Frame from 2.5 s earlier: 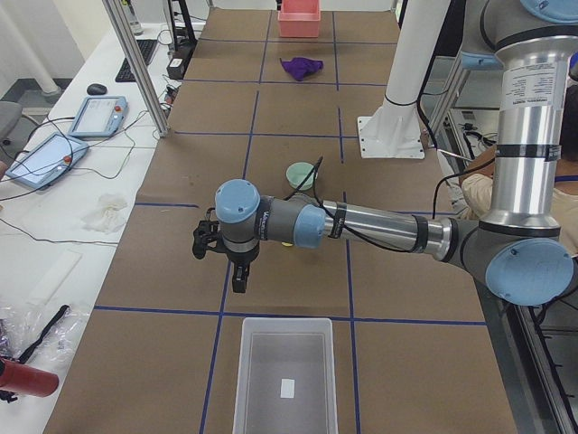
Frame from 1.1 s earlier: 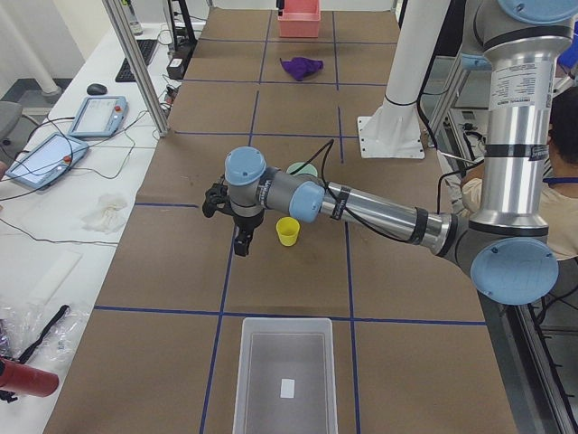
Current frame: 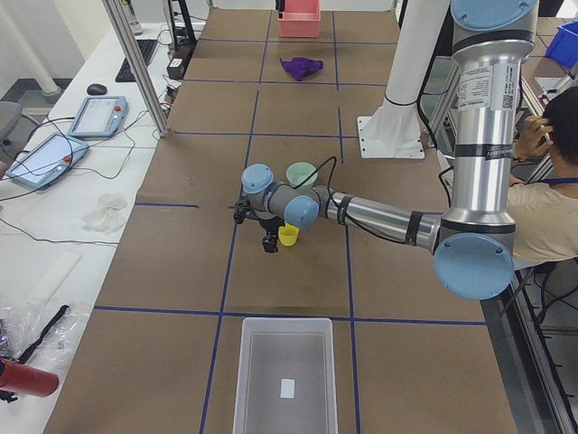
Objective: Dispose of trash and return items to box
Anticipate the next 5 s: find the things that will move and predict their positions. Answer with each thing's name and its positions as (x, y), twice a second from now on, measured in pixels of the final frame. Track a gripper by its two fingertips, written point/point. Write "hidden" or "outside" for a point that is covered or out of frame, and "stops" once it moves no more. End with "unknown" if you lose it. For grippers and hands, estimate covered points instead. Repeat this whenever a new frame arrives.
yellow cup: (288, 231) (288, 231) (286, 231) (284, 230) hidden hidden hidden hidden hidden hidden (276, 351)
robot's left gripper: (275, 251)/(282, 228) (279, 252)/(286, 230) (280, 249)/(285, 237) (279, 237)/(279, 236) (244, 258)/(245, 257) (236, 347)/(237, 346) (264, 382)/(264, 380) (270, 360)/(270, 359) (274, 353)/(274, 352) (277, 360)/(277, 358) (274, 360)/(275, 353)
robot's right gripper: (280, 19)/(277, 11) (280, 19)/(278, 11) (280, 19)/(277, 11) (280, 18)/(277, 11) (280, 18)/(277, 11) (280, 19)/(277, 12) (281, 19)/(278, 13) (281, 20)/(278, 13) (281, 20)/(278, 13) (282, 26)/(279, 20) (285, 35)/(282, 29)

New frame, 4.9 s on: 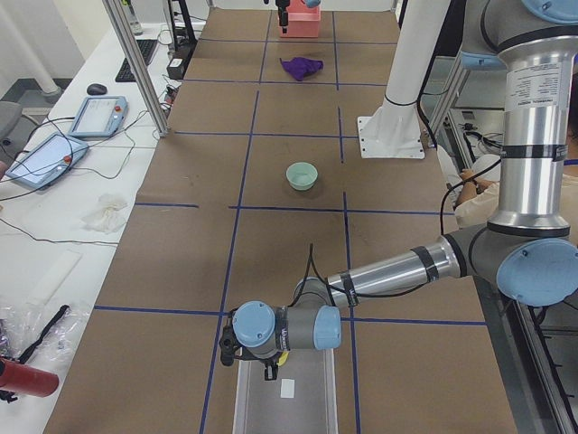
purple cloth: (301, 68) (301, 68) (301, 68) (301, 67) (302, 64) (302, 55) (302, 36) (301, 18) (302, 7) stops
robot's left gripper: (275, 361)/(275, 355) (260, 348)/(262, 322) (239, 304)/(242, 271) (235, 265)/(236, 234) (240, 231)/(242, 203) (269, 199)/(266, 176) (284, 192)/(281, 173) (288, 191)/(285, 174) (289, 193)/(286, 175) (295, 193)/(292, 176) (304, 193)/(302, 179)
robot's right gripper: (284, 34)/(281, 27) (286, 46)/(285, 39) (290, 61)/(293, 55) (299, 65)/(301, 59) (302, 63)/(302, 62) (290, 41)/(290, 41) (282, 13)/(282, 13) outside outside outside outside

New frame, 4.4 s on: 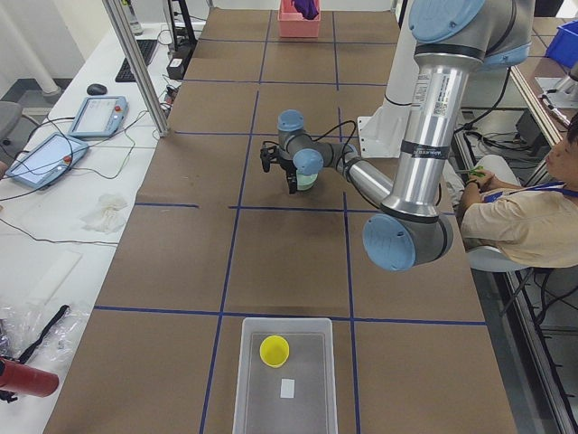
light green bowl: (302, 176) (302, 176) (302, 175) (302, 175) (280, 185) (258, 195) (249, 255) (249, 353) hidden hidden (287, 416)
robot's left gripper: (292, 193)/(289, 176) (302, 193)/(300, 177) (305, 190)/(304, 185) (304, 186)/(304, 185) (292, 173)/(292, 172) (256, 190)/(256, 189) (225, 268)/(226, 268) (239, 373)/(240, 372) (275, 423)/(275, 421) (289, 431)/(289, 429) (274, 428)/(276, 408)
robot's right gripper: outside outside (307, 1)/outside (304, 1)/outside outside (284, 1)/outside (277, 3)/outside (275, 6)/(274, 0) stops

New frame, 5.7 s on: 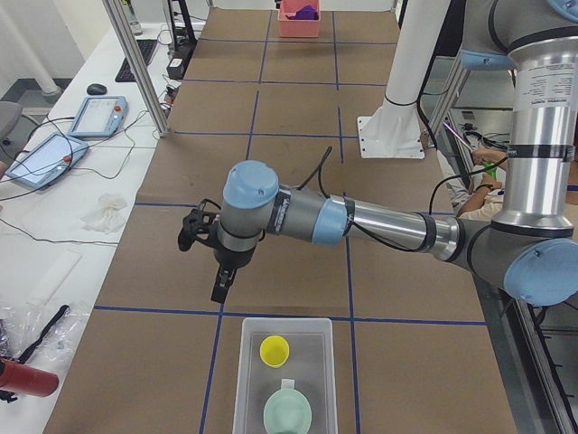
robot's left gripper: (220, 300)/(230, 270) (238, 241)/(247, 216) (257, 235)/(266, 210) (261, 237)/(270, 211) (250, 257)/(258, 231) (246, 269)/(256, 243) (247, 276)/(256, 249) (250, 281)/(257, 252) (251, 281)/(258, 252) (250, 279)/(258, 250) (248, 277)/(255, 248)
robot's right gripper: (277, 9)/(276, 3) (277, 13)/(276, 7) (278, 17)/(276, 11) (277, 20)/(276, 13) (277, 21)/(276, 14) (278, 20)/(276, 13) (280, 21)/(278, 14) (281, 20)/(279, 13) (285, 16)/(282, 10) (288, 21)/(285, 13) (292, 22)/(289, 14)

